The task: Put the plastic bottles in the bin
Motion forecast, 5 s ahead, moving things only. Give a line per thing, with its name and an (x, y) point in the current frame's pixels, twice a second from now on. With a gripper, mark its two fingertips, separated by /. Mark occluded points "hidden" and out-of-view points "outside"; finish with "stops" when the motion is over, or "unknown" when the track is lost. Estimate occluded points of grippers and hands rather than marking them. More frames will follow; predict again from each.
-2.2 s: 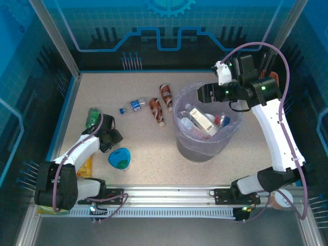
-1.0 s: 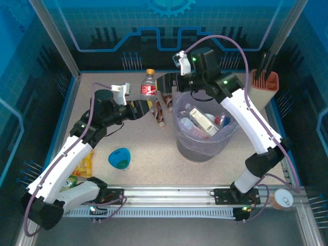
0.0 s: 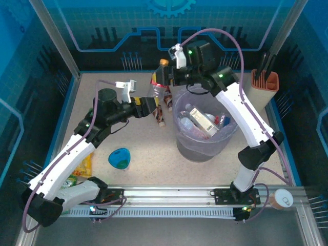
clear bottle with red label: (159, 82) (203, 69) (222, 88) (215, 107) (214, 112) (213, 110) stops
brown coffee bottle: (157, 112) (157, 112) (157, 112) (157, 112) (157, 112) (157, 112) (157, 112) (157, 112) (157, 110) (155, 105) (154, 100)
robot's left gripper: (147, 100)/(157, 100) (138, 107)/(153, 105) (137, 115)/(153, 111) (136, 119)/(153, 116) (136, 120)/(152, 116) (137, 120)/(152, 115) (144, 122)/(158, 115) (154, 120)/(164, 115) (154, 119)/(161, 117) (149, 109)/(155, 108) (148, 104)/(153, 105)
robot's right gripper: (155, 78)/(163, 77) (205, 62)/(216, 60) (216, 88)/(227, 82) (210, 111)/(218, 103) (207, 108)/(215, 100) (204, 104)/(217, 93) (206, 88)/(222, 85) (204, 89)/(219, 88) (204, 89)/(218, 88) (186, 84)/(199, 82) (153, 77)/(167, 73)

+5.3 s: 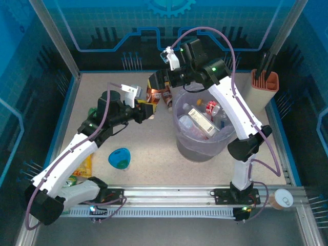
clear bottle with red label: (214, 109) (214, 109) (214, 109) (213, 109) (207, 109) (201, 110) (199, 110) stops
brown coffee bottle: (153, 96) (160, 91) (185, 75) (194, 93) (191, 100) (187, 108) (186, 109) stops
robot's left gripper: (150, 104)/(155, 106) (149, 101)/(160, 105) (162, 104)/(173, 109) (171, 109)/(180, 112) (172, 109)/(180, 111) (172, 108)/(180, 111) (172, 108)/(179, 110) (171, 108)/(179, 110) (162, 100)/(176, 105) (124, 91)/(141, 90) (120, 100)/(136, 101)
robot's right gripper: (149, 85)/(161, 82) (152, 82)/(159, 81) (195, 60)/(203, 58) (195, 86)/(202, 84) (191, 97)/(197, 97) (189, 98)/(195, 97) (193, 95)/(205, 93) (192, 108)/(198, 107) (196, 96)/(206, 95) (199, 90)/(211, 90) (206, 94)/(220, 95)

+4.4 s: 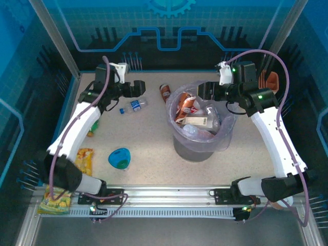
clear bottle with blue label: (134, 106) (134, 106) (134, 106) (137, 107) (138, 106) (138, 105) (138, 104) (138, 90) (154, 93) (156, 94) (185, 77)
robot's left gripper: (126, 85)/(143, 86) (120, 99)/(136, 99) (124, 106)/(138, 109) (128, 108)/(134, 109) (129, 106)/(134, 107) (127, 106)/(141, 110) (131, 110)/(138, 112) (133, 98)/(141, 100) (149, 101)/(156, 105) (150, 102)/(157, 106) (156, 98)/(168, 106)
robot's right gripper: (199, 90)/(210, 90) (204, 94)/(218, 94) (205, 95)/(219, 96) (204, 95)/(217, 97) (205, 92)/(217, 93) (202, 87)/(214, 89) (202, 89)/(214, 90) (180, 81)/(193, 80) (152, 80)/(167, 77) (151, 83)/(161, 81) (176, 64)/(186, 62)

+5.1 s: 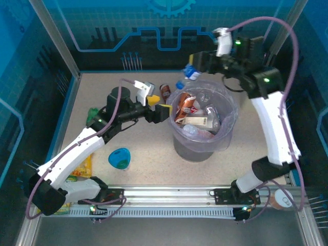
clear bottle with blue label: (192, 72) (223, 92) (217, 107) (210, 107) (214, 108) (217, 115) (218, 119) stops
clear bottle with white label: (197, 121) (197, 121) (195, 121) (191, 120) (193, 121) stops
robot's left gripper: (160, 99)/(172, 108) (169, 106)/(181, 113) (170, 108)/(181, 115) (172, 108)/(182, 115) (172, 108)/(182, 115) (172, 108)/(182, 115) (168, 101)/(181, 109) (137, 85)/(153, 81) (153, 101)/(168, 96) (160, 105)/(173, 101) (161, 106)/(168, 104)
robot's right gripper: (191, 58)/(202, 57) (222, 79)/(235, 78) (214, 97)/(226, 98) (208, 96)/(221, 97) (217, 86)/(233, 85) (216, 93)/(218, 92) (215, 87)/(221, 87) (213, 87)/(227, 88) (214, 94)/(232, 95) stops

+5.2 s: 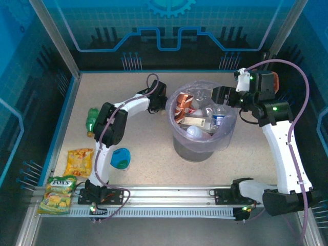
brown coffee bottle: (162, 100) (154, 78) (150, 82) (161, 91) (178, 85) (200, 89) (208, 101) (203, 106) (203, 106) (201, 108) (198, 109)
robot's left gripper: (160, 107)/(166, 105) (153, 86)/(159, 85) (150, 90)/(155, 91) (160, 98)/(164, 101) (157, 96)/(170, 103) (151, 98)/(166, 103) (164, 110)/(176, 114) (167, 113)/(177, 116) (168, 113)/(177, 116) (169, 112)/(178, 115) (161, 102)/(176, 108)
robot's right gripper: (214, 93)/(229, 95) (200, 81)/(212, 82) (162, 71)/(179, 70) (155, 77)/(168, 76) (161, 77)/(170, 76) (211, 66)/(222, 66) (214, 87)/(225, 88) (207, 90)/(219, 92) (224, 86)/(237, 88) (212, 99)/(218, 100) (213, 84)/(227, 85)

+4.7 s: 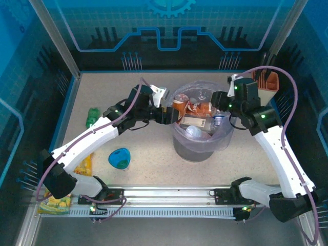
green plastic bottle: (92, 121) hidden hidden hidden (96, 115) (107, 101) (125, 94) (148, 90) (133, 119) (122, 131) (113, 138)
robot's left gripper: (168, 111)/(179, 114) (146, 97)/(163, 102) (82, 117)/(101, 111) (83, 129)/(99, 123) (87, 123)/(95, 120) (93, 115)/(101, 112) (127, 92)/(134, 93) (142, 94)/(148, 96) (140, 94)/(148, 95) (109, 119)/(128, 113) (94, 142)/(111, 132)
robot's right gripper: (214, 96)/(223, 98) (208, 83)/(221, 84) (210, 80)/(225, 82) (210, 82)/(225, 84) (214, 82)/(229, 84) (212, 83)/(226, 85) (183, 75)/(197, 73) (153, 79)/(166, 77) (152, 79)/(165, 76) (174, 80)/(188, 79) (178, 83)/(192, 83)

